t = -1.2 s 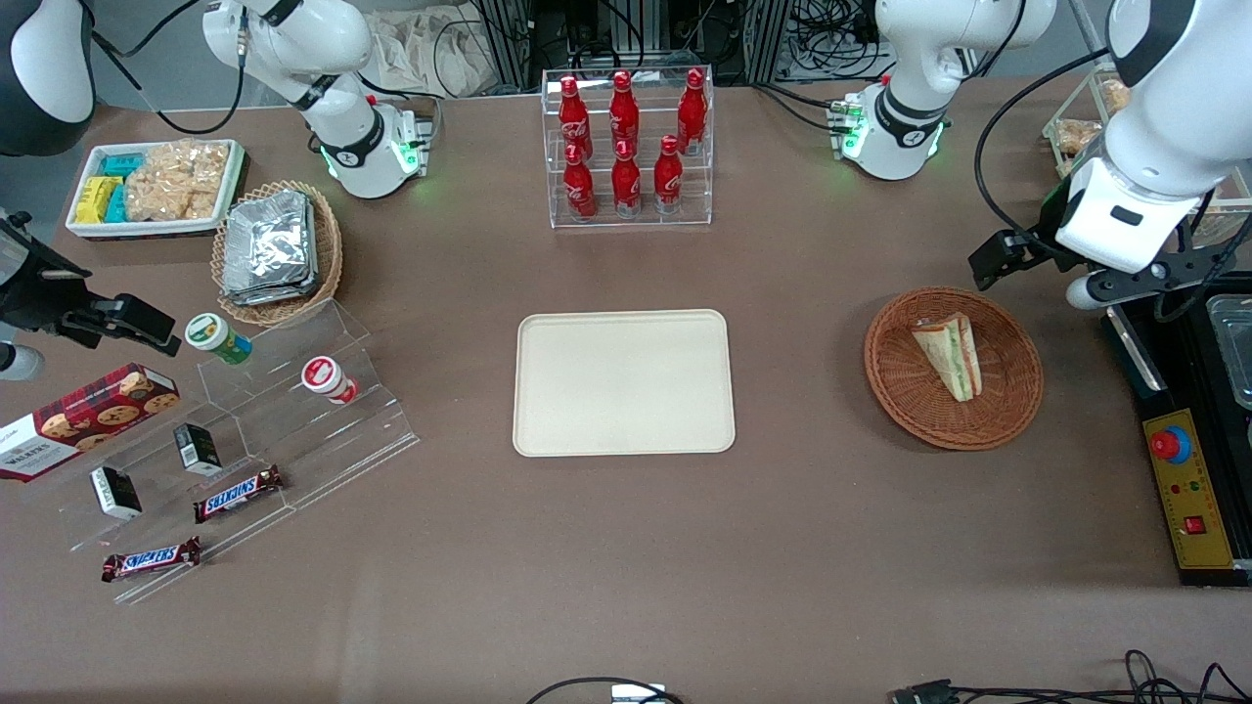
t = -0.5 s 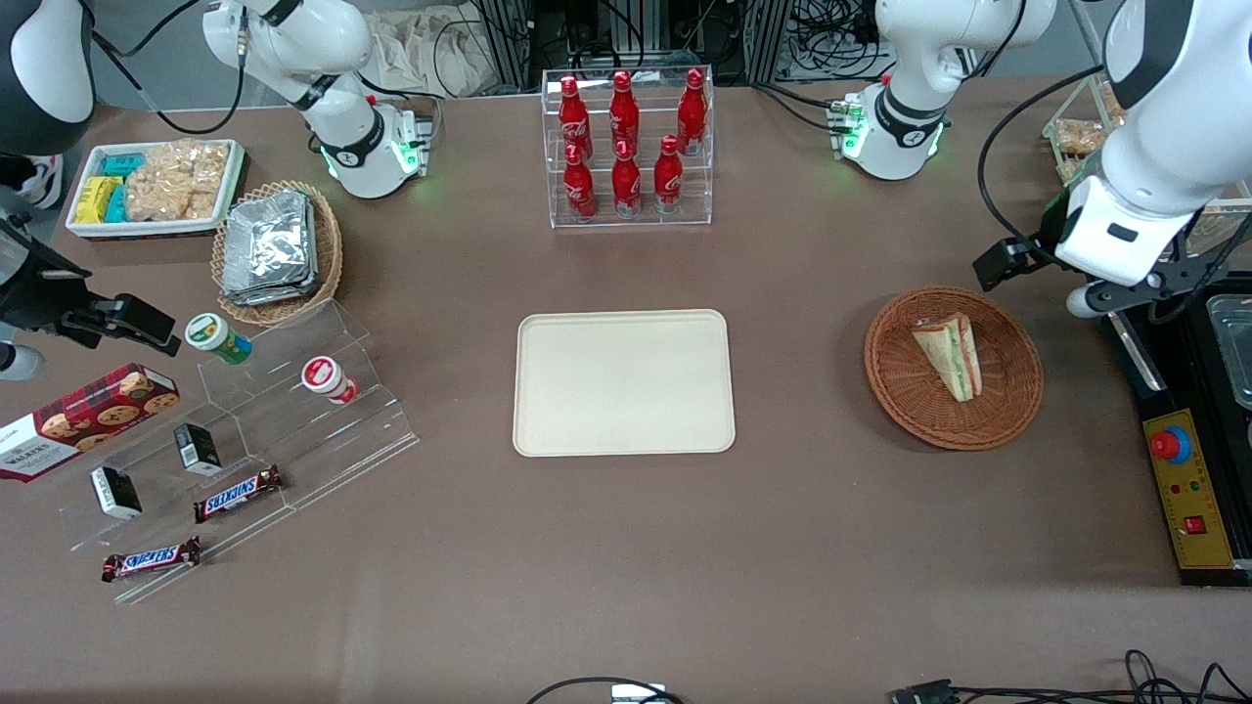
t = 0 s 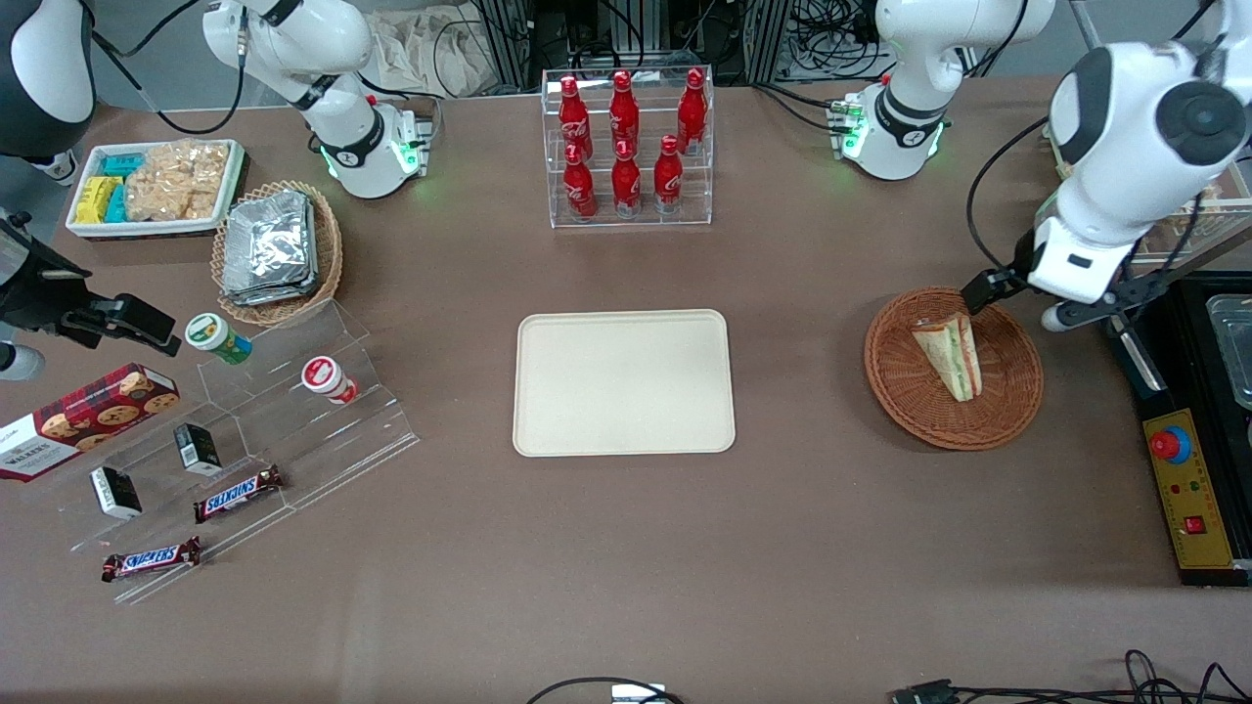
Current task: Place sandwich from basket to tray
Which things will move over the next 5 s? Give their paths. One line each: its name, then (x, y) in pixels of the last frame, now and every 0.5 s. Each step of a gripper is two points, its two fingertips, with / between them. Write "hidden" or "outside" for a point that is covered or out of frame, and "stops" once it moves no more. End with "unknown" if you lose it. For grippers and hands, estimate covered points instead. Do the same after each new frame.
triangular sandwich: (951, 356) (951, 356) (951, 356) (958, 355) (967, 353) (882, 338) (797, 323) (729, 317) (716, 344) (703, 370) (698, 379)
gripper: (973, 310)/(1031, 289) (938, 338)/(988, 321) (938, 350)/(986, 334) (942, 350)/(976, 339) (974, 341)/(991, 335) (1011, 283)/(1025, 279) (859, 259)/(874, 257) (709, 294)/(720, 292) (699, 351)/(708, 351) (694, 361)/(703, 361) (679, 361)/(719, 361)

